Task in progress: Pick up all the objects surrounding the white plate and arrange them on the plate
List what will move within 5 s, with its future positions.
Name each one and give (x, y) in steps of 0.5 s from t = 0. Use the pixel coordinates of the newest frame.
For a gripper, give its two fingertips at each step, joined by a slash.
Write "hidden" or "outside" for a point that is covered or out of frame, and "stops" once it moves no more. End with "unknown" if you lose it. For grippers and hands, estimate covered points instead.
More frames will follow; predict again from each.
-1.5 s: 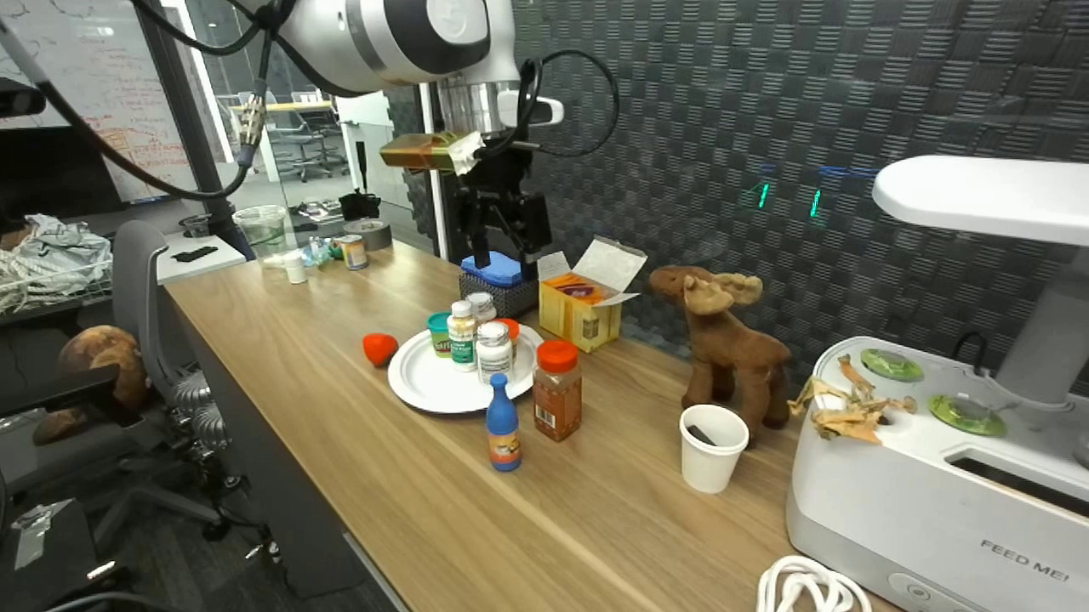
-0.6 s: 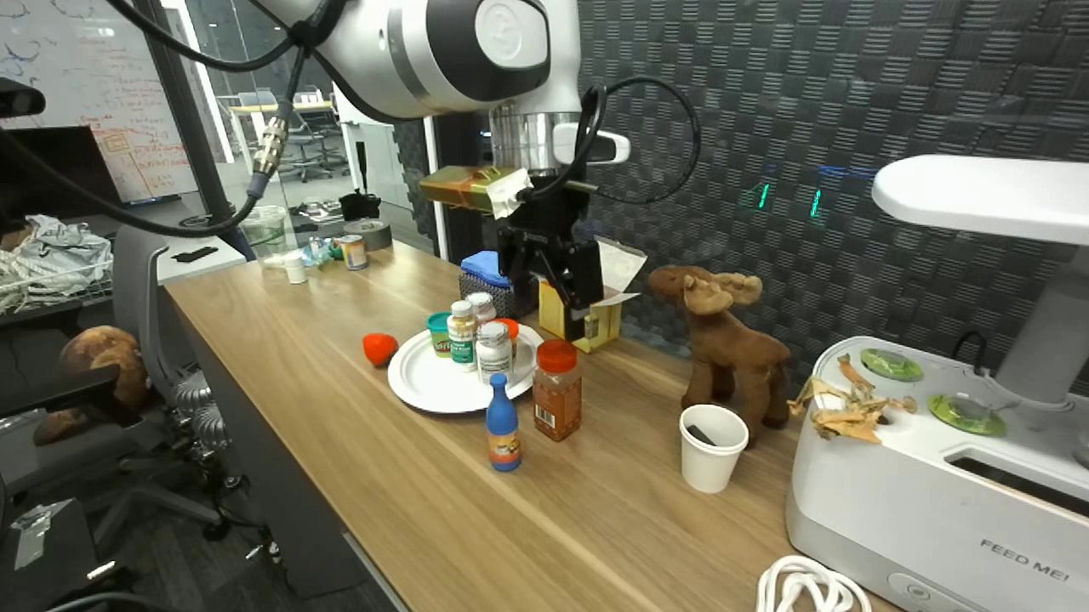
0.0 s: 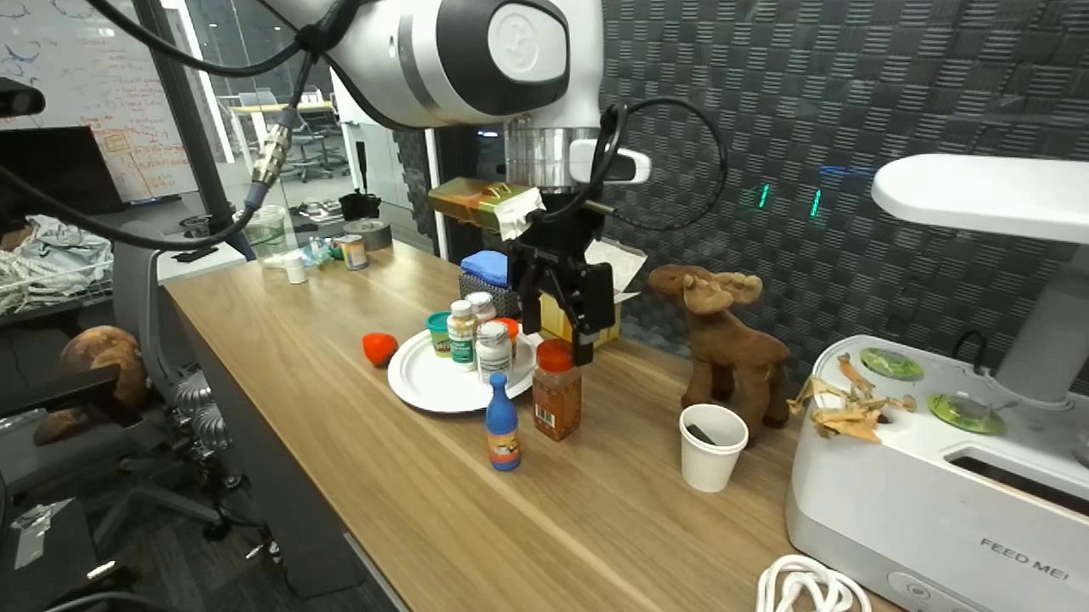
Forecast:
spice jar with red lid: (556, 389) (556, 388) (555, 388) (548, 340) (476, 288) (441, 309) (419, 342) (434, 350) (448, 357) stops
gripper: (582, 364)/(534, 336) (563, 368)/(537, 352) (561, 366)/(536, 351) (551, 314)/(529, 302) (478, 251)/(460, 244) (410, 262)/(393, 255) (416, 311)/(398, 302) (442, 328)/(422, 317) (458, 328)/(436, 318) stops

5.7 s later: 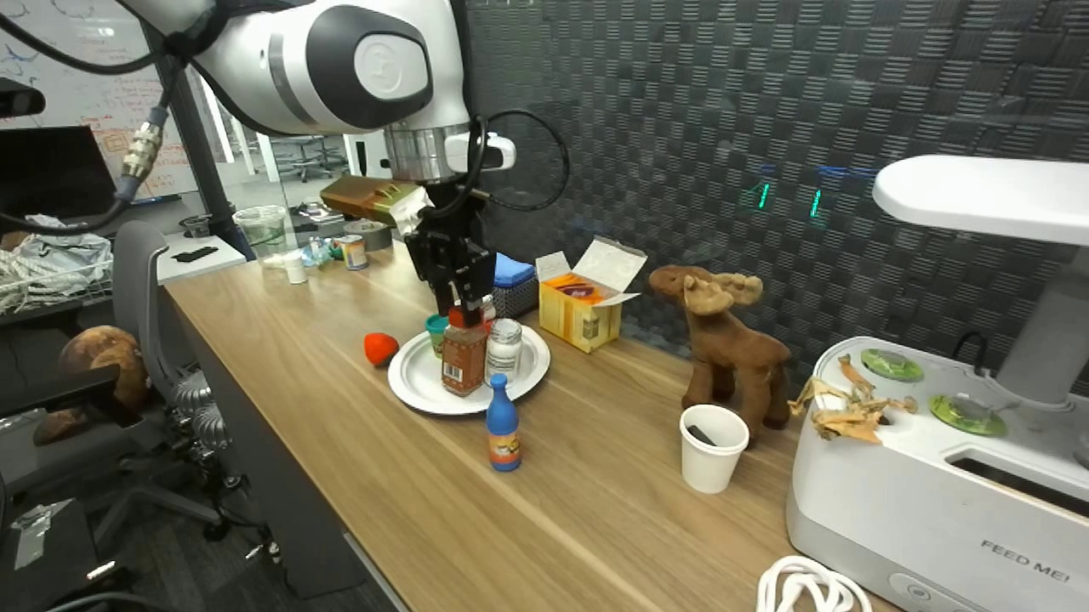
blue toy bottle: (502, 427) (502, 427) (502, 427) (502, 427) (502, 427) (502, 427) (502, 427) (506, 409) (507, 372) (490, 345) (475, 348)
gripper: (472, 324)/(449, 314) (472, 324)/(449, 315) (462, 337)/(427, 324) (483, 317)/(437, 297) (503, 365)/(463, 330) (510, 397)/(473, 355) (501, 401)/(483, 376) (501, 396)/(494, 387) (501, 335)/(494, 328) (483, 317)/(476, 311) (470, 320)/(463, 315)

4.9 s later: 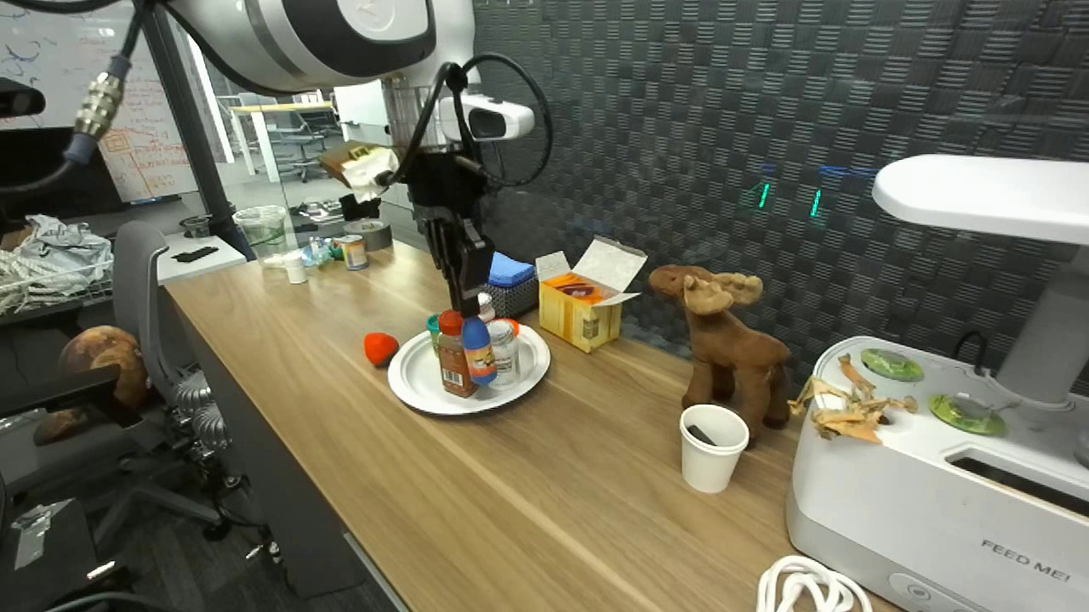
blue toy bottle: (476, 343) (472, 361) (471, 362) (474, 362) (477, 362) (480, 362) (495, 374) (552, 419) (603, 458) (643, 485) (677, 498)
gripper: (471, 315)/(464, 310) (467, 337)/(460, 330) (467, 335)/(460, 329) (470, 342)/(463, 335) (476, 340)/(469, 334) (485, 340)/(461, 319) (490, 319)/(454, 293) (481, 302)/(445, 279) (479, 297)/(440, 278) (574, 318)/(519, 306) (623, 405)/(552, 385)

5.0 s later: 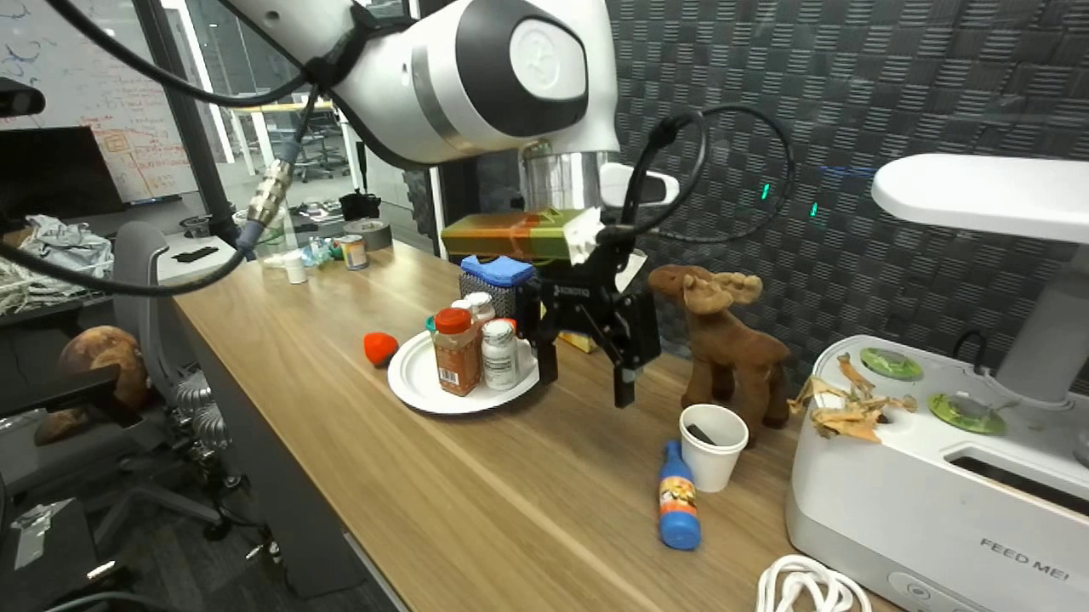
blue toy bottle: (677, 498) (677, 498) (672, 499) (667, 499) (653, 498) (569, 425) (494, 309) (431, 280) (394, 298) (391, 327) (403, 341)
white paper cup: (711, 447) (711, 447) (724, 452) (738, 457) (750, 460) stops
gripper: (623, 405)/(552, 385) (686, 464)/(600, 440) (722, 488)/(631, 464) (712, 508)/(656, 493) (677, 503)/(643, 494) (583, 430)/(556, 426) (513, 290)/(488, 297) (446, 269)/(420, 276) (405, 290)/(378, 297) (403, 321)/(377, 326) (417, 340)/(390, 344)

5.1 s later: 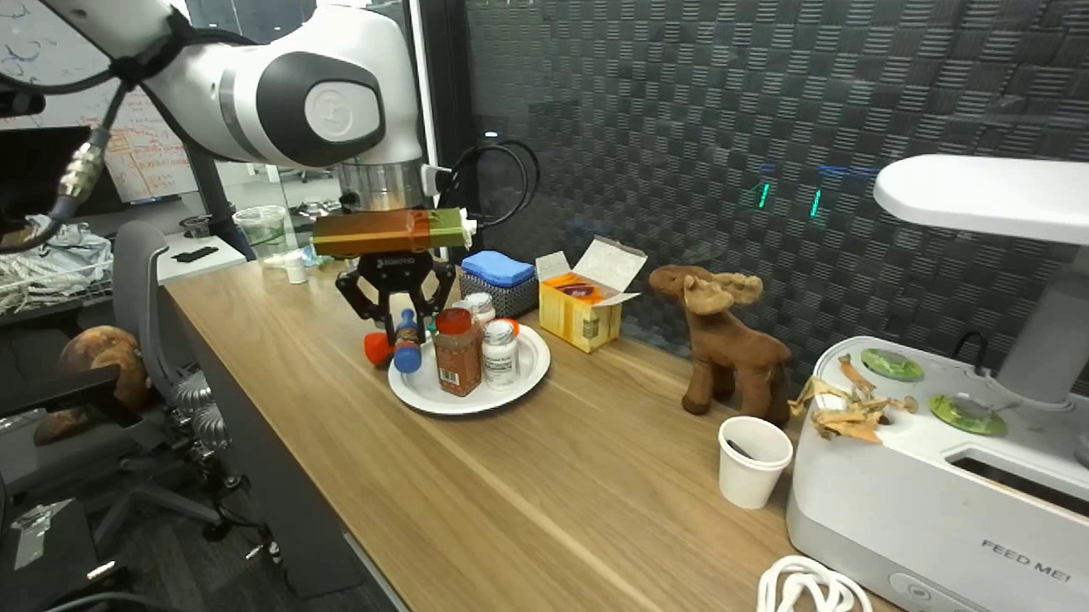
blue toy bottle: (407, 343) (419, 340) (421, 347) (427, 367) stops
gripper: (421, 339)/(395, 343) (432, 336)/(407, 339) (434, 335)/(403, 338) (448, 330)/(382, 337) (448, 314)/(379, 320) (432, 291)/(368, 292) (379, 301)/(333, 291) (342, 328)/(307, 308) (361, 357)/(327, 338) (382, 348)/(347, 332) (383, 348)/(366, 341)

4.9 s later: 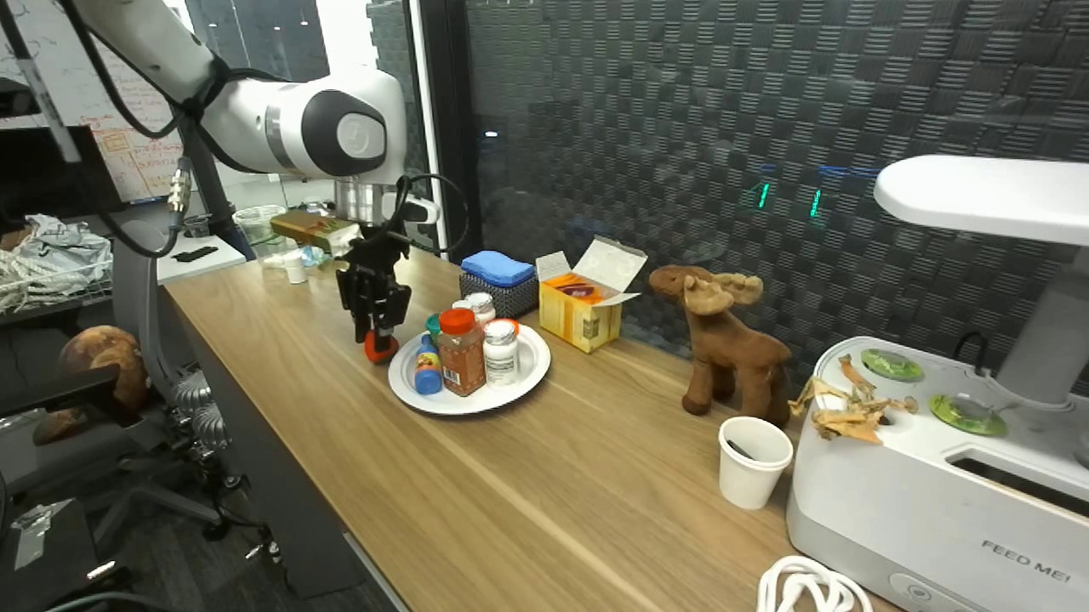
red toy strawberry: (379, 348) (383, 348) (381, 326) (396, 339) (413, 358) (434, 372) (461, 370) (471, 370) (473, 380) stops
gripper: (383, 350)/(364, 341) (384, 349)/(367, 342) (382, 328)/(366, 322) (372, 313)/(357, 306) (378, 350)/(369, 338) (426, 381)/(418, 365) (456, 379)/(446, 363) (464, 371)/(453, 355) (458, 377)/(437, 347) (466, 334)/(432, 304) (418, 235)/(374, 228)

